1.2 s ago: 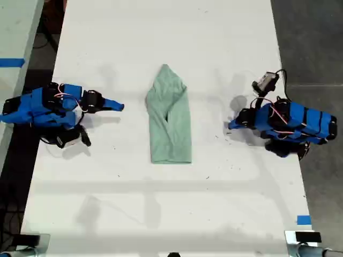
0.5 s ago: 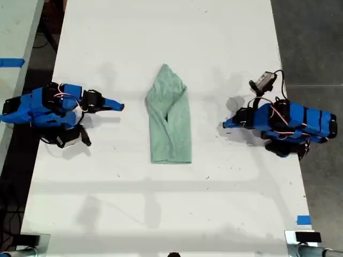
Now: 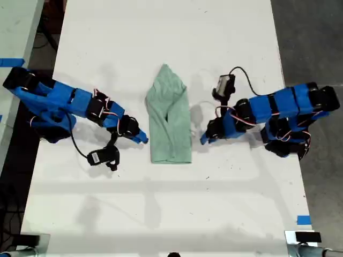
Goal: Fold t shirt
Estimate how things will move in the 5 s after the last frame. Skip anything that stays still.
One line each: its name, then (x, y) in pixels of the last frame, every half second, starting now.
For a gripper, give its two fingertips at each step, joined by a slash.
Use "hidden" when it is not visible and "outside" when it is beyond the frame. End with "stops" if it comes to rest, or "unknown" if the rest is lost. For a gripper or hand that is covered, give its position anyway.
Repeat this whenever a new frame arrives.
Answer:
green t-shirt: (169, 118) (169, 118) (170, 119) (167, 125) (168, 115) (171, 101) stops
robot's left gripper: (143, 141)/(145, 141) (154, 154)/(162, 155) (158, 157)/(159, 157) (148, 170)/(149, 170) (154, 112)/(154, 112) (138, 66)/(148, 62) (114, 83)/(114, 83) (121, 116)/(121, 116) (120, 118)/(120, 118) stops
robot's right gripper: (206, 138)/(210, 139) (194, 148)/(207, 147) (192, 150)/(194, 150) (186, 166)/(187, 166) (179, 105)/(180, 105) (207, 68)/(222, 76) (230, 98)/(231, 99) (229, 129)/(230, 129) (230, 128)/(233, 130) stops

